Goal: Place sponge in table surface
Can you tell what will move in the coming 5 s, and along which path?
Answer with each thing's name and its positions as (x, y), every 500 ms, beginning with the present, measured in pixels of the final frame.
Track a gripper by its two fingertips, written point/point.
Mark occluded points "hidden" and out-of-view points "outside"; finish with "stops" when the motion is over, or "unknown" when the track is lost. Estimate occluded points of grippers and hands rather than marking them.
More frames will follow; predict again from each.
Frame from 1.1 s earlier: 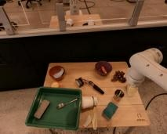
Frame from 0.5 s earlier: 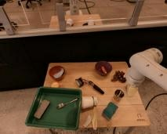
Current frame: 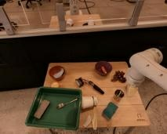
robot's right gripper: (129, 97)/(124, 78) (129, 97)/(124, 78) (129, 97)/(124, 78) (128, 98)/(123, 79) (124, 106)/(115, 87) (126, 113)/(112, 95) (126, 113)/(112, 96) (125, 113)/(110, 97) (124, 114)/(107, 100) (122, 116)/(105, 104) (119, 117)/(102, 106)

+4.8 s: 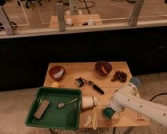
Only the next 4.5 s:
green sponge: (110, 111) (110, 111) (109, 110) (111, 110) (114, 106) (120, 100) (117, 101) (113, 104) (112, 108) (111, 109)
robot's right gripper: (120, 117)/(103, 106) (118, 117)/(101, 106) (114, 114)/(103, 108) (110, 112)/(107, 110) (114, 107)/(111, 105) (120, 99)/(117, 97) (117, 99)/(115, 97) (112, 104)/(110, 103) (113, 110)/(106, 105) (119, 114)/(103, 103)

